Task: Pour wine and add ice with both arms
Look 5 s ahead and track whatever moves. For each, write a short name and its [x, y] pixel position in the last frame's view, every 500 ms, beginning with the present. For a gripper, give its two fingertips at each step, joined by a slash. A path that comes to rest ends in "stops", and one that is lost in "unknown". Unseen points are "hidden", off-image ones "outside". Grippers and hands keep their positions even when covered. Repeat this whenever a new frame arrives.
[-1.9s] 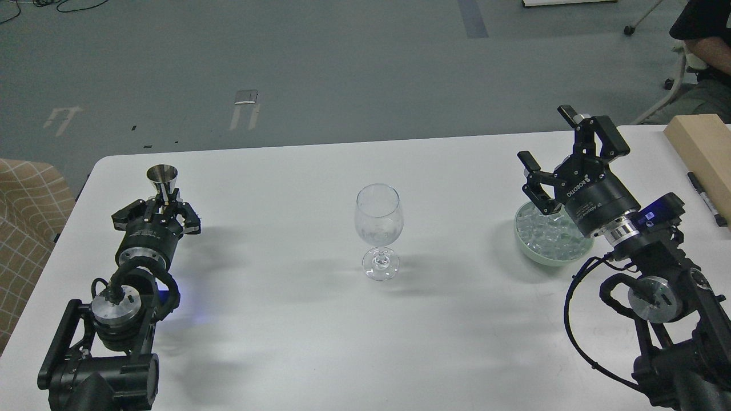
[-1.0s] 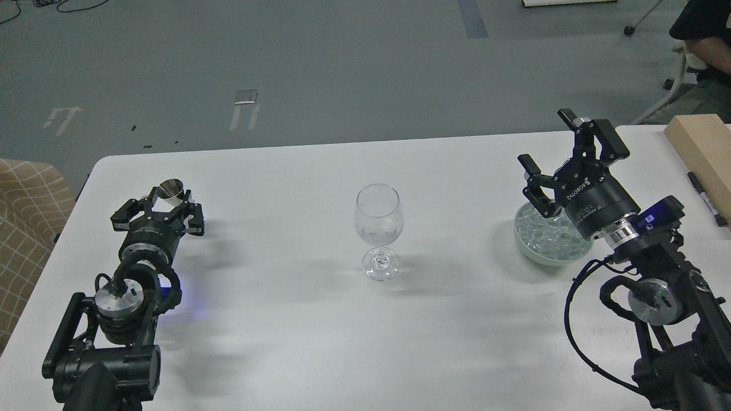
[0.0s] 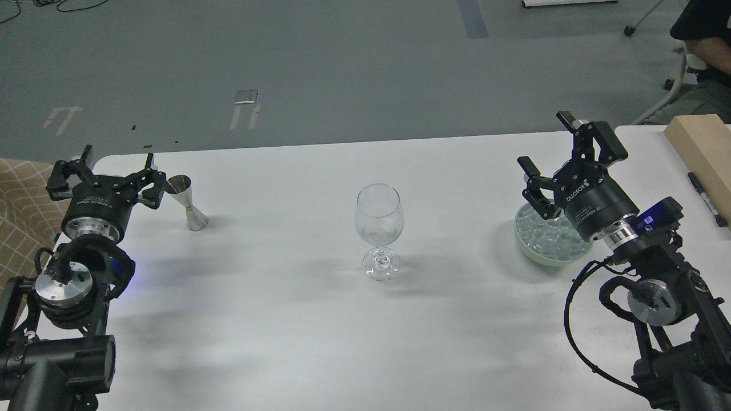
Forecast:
robot's left gripper: [89, 150]/[146, 156] [63, 108]/[128, 120] [53, 93]/[121, 112] [84, 76]/[148, 109] [110, 63]/[154, 108] [110, 28]/[155, 75] [145, 59]/[168, 99] [162, 71]/[175, 107] [189, 74]/[219, 115] [158, 57]/[178, 89] [165, 58]/[186, 96]
robot's right gripper: [560, 115]/[522, 157] [562, 113]/[523, 155] [564, 108]/[525, 150] [567, 98]/[526, 141] [567, 93]/[525, 137] [570, 88]/[527, 132] [576, 81]/[531, 126] [591, 75]/[549, 122] [606, 61]/[562, 110] [634, 41]/[595, 94] [631, 60]/[622, 103]

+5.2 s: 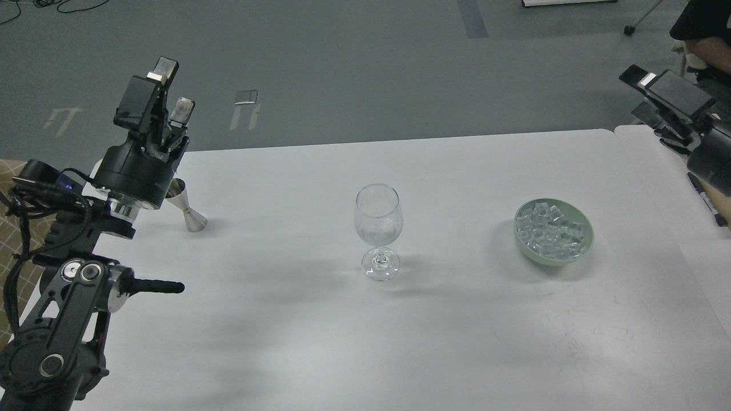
robot's left gripper: [168, 61]/[186, 98] [175, 59]/[192, 96] [166, 51]/[186, 89] [146, 41]/[171, 78] [147, 41]/[172, 78] [154, 45]/[178, 82] [168, 50]/[185, 86] [168, 45]/[204, 84] [191, 50]/[232, 90] [183, 55]/[241, 94] [174, 66]/[235, 103]
robot's right gripper: [626, 74]/[636, 107] [566, 119]/[608, 120] [553, 186]/[593, 169] [580, 191]/[602, 184] [567, 224]/[588, 218] [548, 215]/[568, 209] stops

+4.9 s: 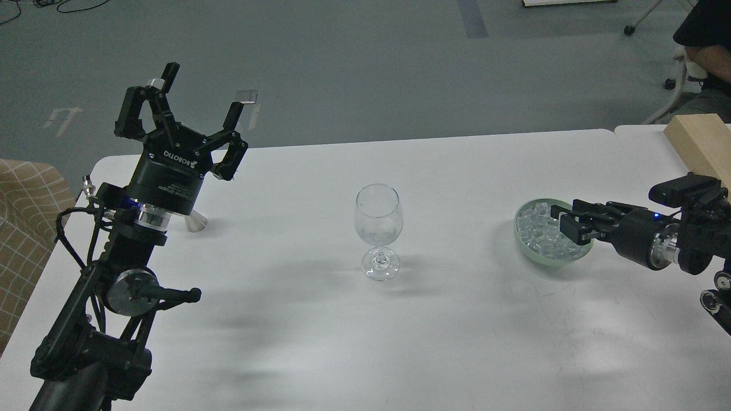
robot's left gripper: [174, 65]/[235, 102] [174, 72]/[234, 108] [174, 74]/[233, 109] [172, 72]/[232, 108] [171, 72]/[231, 108] [170, 71]/[230, 108] [168, 70]/[228, 106] [167, 70]/[227, 106] [160, 68]/[219, 105] stops
robot's right gripper: [550, 214]/[571, 208] [545, 214]/[565, 208] [553, 219]/[574, 211] [543, 226]/[563, 218] [536, 229]/[555, 220] [535, 233]/[554, 225] [535, 238]/[558, 228] [536, 232]/[552, 225] [536, 225]/[548, 219] stops

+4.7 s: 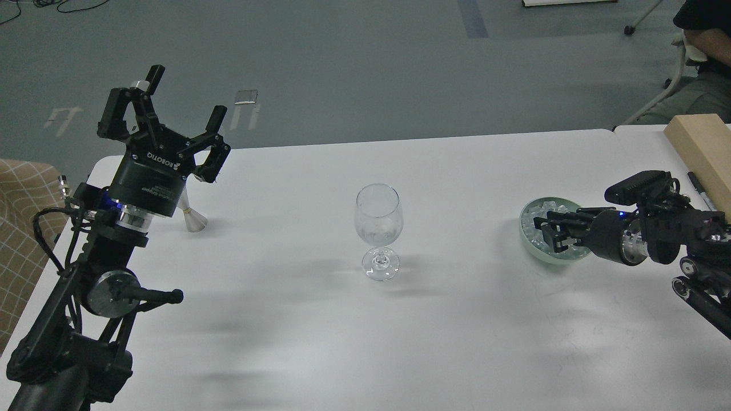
clear ice cube: [553, 231] [553, 231] [553, 231] [553, 231] [553, 231] [556, 231] [557, 233] [556, 232] [552, 228] [550, 213] [541, 190]
robot's right gripper: [534, 227]/[546, 221] [534, 230]/[546, 224] [538, 229]/[550, 224] [549, 230]/[561, 224] [547, 233]/[559, 228] [550, 241]/[563, 236] [551, 240]/[563, 235] [550, 239]/[559, 235] [548, 237]/[555, 234] [548, 218]/[554, 215] [545, 193]/[551, 189]

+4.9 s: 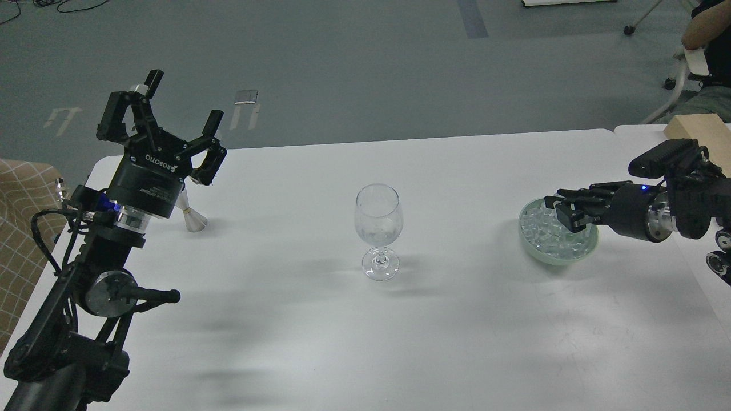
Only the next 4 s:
clear ice cube: [552, 198] [505, 166] [462, 142] [434, 142] [393, 158] [384, 177] [375, 175] [377, 206] [379, 236]
robot's left gripper: [157, 72]/[214, 109] [158, 69]/[215, 107] [153, 68]/[211, 106] [149, 65]/[206, 104] [139, 62]/[197, 101] [130, 59]/[190, 98] [125, 57]/[186, 96] [118, 55]/[179, 95] [117, 56]/[178, 96]
robot's right gripper: [548, 204]/[554, 201] [522, 151]/[528, 147] [451, 147]/[456, 143] [424, 147]/[429, 142] [388, 166]/[393, 161] [379, 184]/[384, 179] [371, 183]/[375, 177] [369, 183]/[374, 177] [370, 177]/[391, 158]

